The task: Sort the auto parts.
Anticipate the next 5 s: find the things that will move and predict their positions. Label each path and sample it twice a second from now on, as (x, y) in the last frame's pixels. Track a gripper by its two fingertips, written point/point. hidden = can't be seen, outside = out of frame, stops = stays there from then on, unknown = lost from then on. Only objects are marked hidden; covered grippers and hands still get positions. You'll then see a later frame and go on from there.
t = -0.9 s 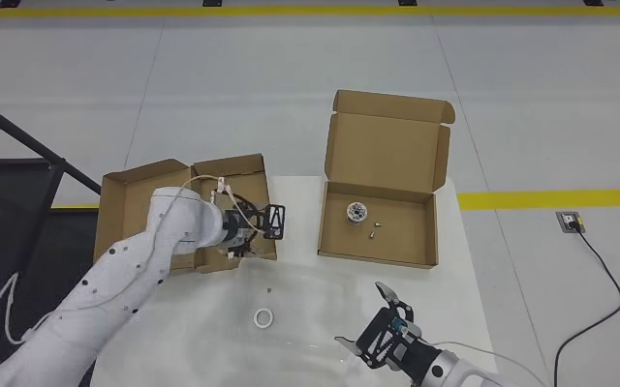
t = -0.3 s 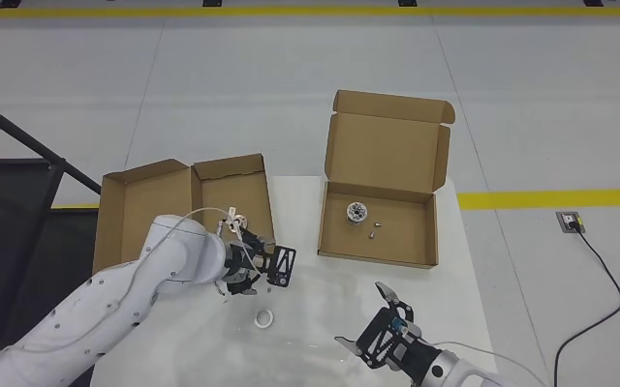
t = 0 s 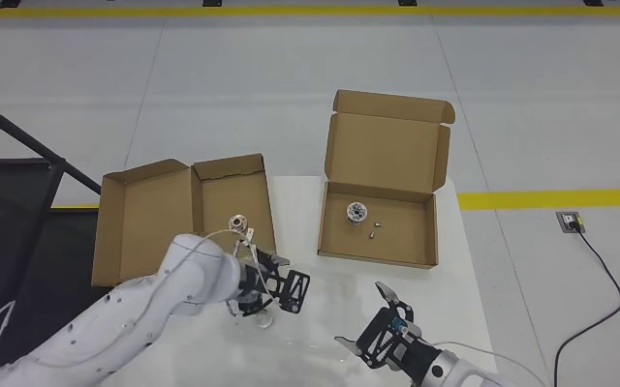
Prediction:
robot's left gripper: (286, 256)/(263, 319) (294, 294)/(257, 351) (284, 290)/(251, 345) (278, 294)/(246, 343) (279, 301)/(252, 341) (281, 305)/(255, 343) (276, 305)/(250, 341) (274, 308)/(255, 338) (272, 307)/(261, 325) (250, 280)/(243, 300) (184, 251)/(185, 272)

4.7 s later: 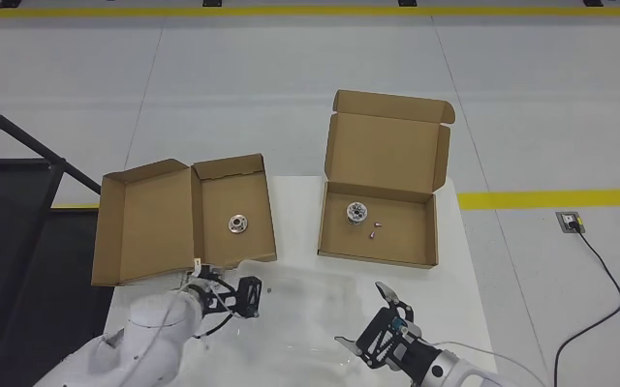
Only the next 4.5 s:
robot's left gripper: (218, 269)/(214, 290) (185, 251)/(186, 273) (177, 238)/(180, 258) (185, 215)/(190, 234) (213, 219)/(213, 238) (220, 228)/(218, 246) (222, 232)/(220, 250) (220, 215)/(217, 260) (218, 185)/(218, 237) (195, 180)/(214, 242)

